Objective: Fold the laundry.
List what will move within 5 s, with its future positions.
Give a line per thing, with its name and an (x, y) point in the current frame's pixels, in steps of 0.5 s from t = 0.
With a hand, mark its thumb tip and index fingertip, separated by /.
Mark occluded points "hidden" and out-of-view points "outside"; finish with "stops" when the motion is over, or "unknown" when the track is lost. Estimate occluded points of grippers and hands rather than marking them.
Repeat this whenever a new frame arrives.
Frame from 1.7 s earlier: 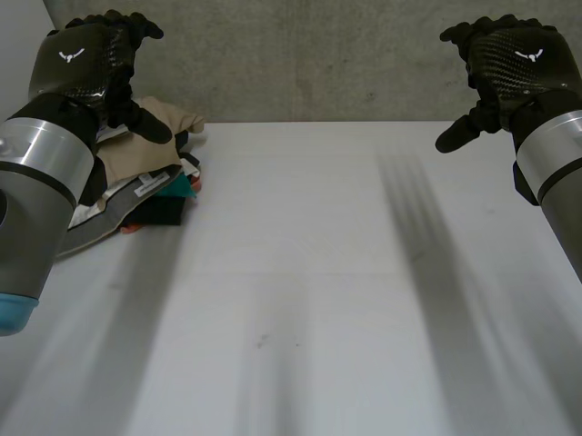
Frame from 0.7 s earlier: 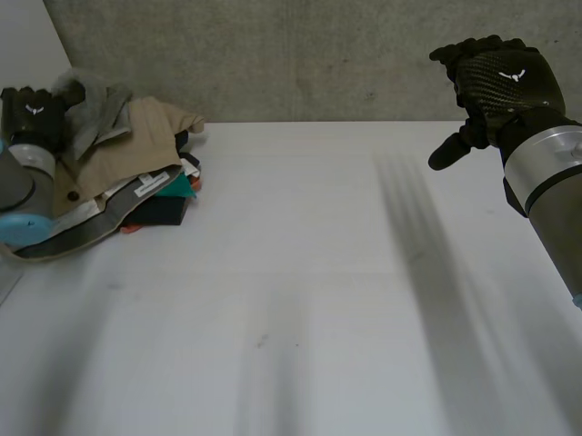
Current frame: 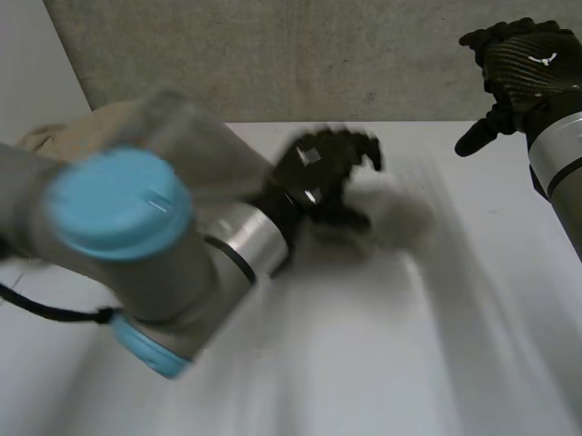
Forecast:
gray towel: (271, 183) (311, 228) (350, 272) (330, 251) (306, 223) (307, 202) (341, 222) (333, 232) (294, 224) (324, 183) (344, 117)
left robot hand: (366, 224)/(378, 166) (280, 240)/(298, 183) (194, 255)/(218, 199) (194, 160)/(205, 124) (196, 65)/(198, 47) (182, 46)/(186, 29) (181, 110)/(185, 88) outside outside outside outside
right robot hand: (460, 151)/(462, 42) (445, 217)/(432, 128) (429, 282)/(402, 214) (437, 238)/(415, 167) (426, 215)/(407, 146) (455, 198)/(441, 163) (501, 165)/(488, 144) (471, 182)/(450, 141) (417, 215)/(386, 144) (421, 153)/(400, 101) (478, 67)/(468, 47)

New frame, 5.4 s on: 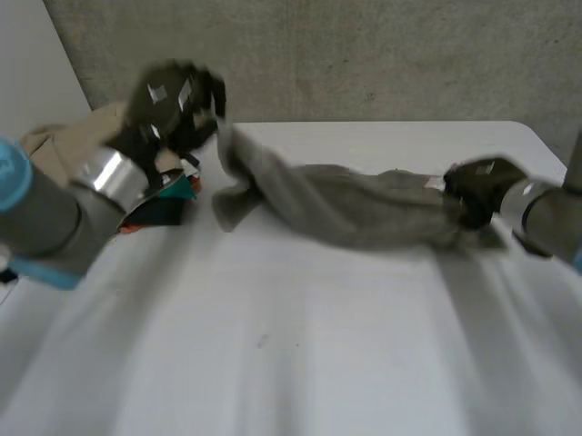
gray towel: (346, 202) (323, 232) (323, 232) (345, 213) (346, 206) (345, 193) (339, 194) (332, 209) (336, 220) (345, 245) (349, 253)
left robot hand: (214, 126)/(221, 113) (199, 247)/(239, 168) (252, 299)/(268, 227) (202, 234)/(210, 197) (200, 169)/(208, 145) (210, 175)/(218, 153) (196, 213)/(207, 189) (176, 253)/(191, 220) (183, 259)/(197, 223) (177, 264)/(191, 235) (186, 246)/(202, 208)
right robot hand: (464, 221)/(449, 198) (462, 270)/(444, 238) (458, 283)/(441, 249) (505, 227)/(492, 204) (528, 169)/(516, 146) (507, 188)/(494, 164) (495, 227)/(482, 207) (502, 257)/(489, 239) (507, 260)/(493, 241) (523, 258)/(504, 237) (513, 227)/(495, 200)

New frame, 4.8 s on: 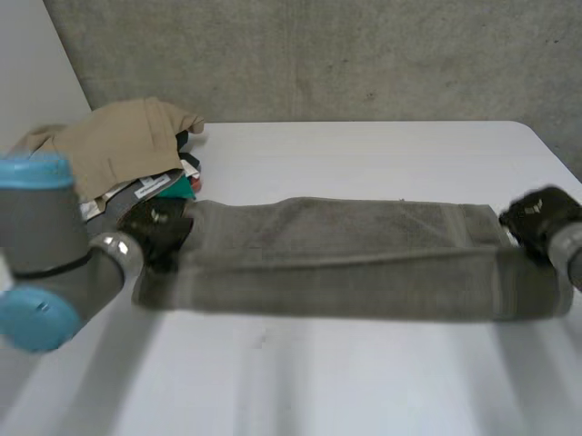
gray towel: (350, 261) (347, 241) (347, 239) (350, 239) (351, 240) (374, 245) (393, 254) (349, 253) (337, 251) (332, 261) (332, 263)
left robot hand: (173, 268)/(186, 242) (206, 213)/(225, 158) (193, 236)/(216, 172) (190, 243)/(214, 172) (190, 250)/(214, 176) (191, 254)/(216, 179) (194, 249)/(219, 171) (257, 225)/(286, 145) (260, 225)/(287, 144) (300, 247)/(321, 169) (290, 260)/(309, 183)
right robot hand: (532, 257)/(511, 235) (485, 181)/(472, 147) (508, 290)/(482, 226) (537, 251)/(511, 182) (541, 249)/(520, 187) (537, 254)/(522, 213) (464, 231)/(447, 203) (388, 284)/(361, 230) (335, 270)/(314, 234) (365, 259)/(348, 193) (404, 261)/(385, 193)

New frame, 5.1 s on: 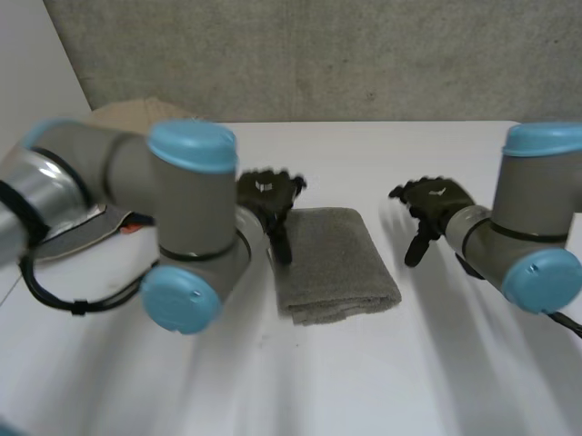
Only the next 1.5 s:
gray towel: (332, 263) (351, 251) (445, 215) (542, 189)
left robot hand: (285, 262)/(304, 185) (330, 239)/(399, 146) (343, 253)/(422, 157) (348, 251)/(428, 153)
right robot hand: (410, 263)/(391, 195) (395, 274)/(384, 210) (470, 215)/(468, 182) (566, 195)/(571, 178)

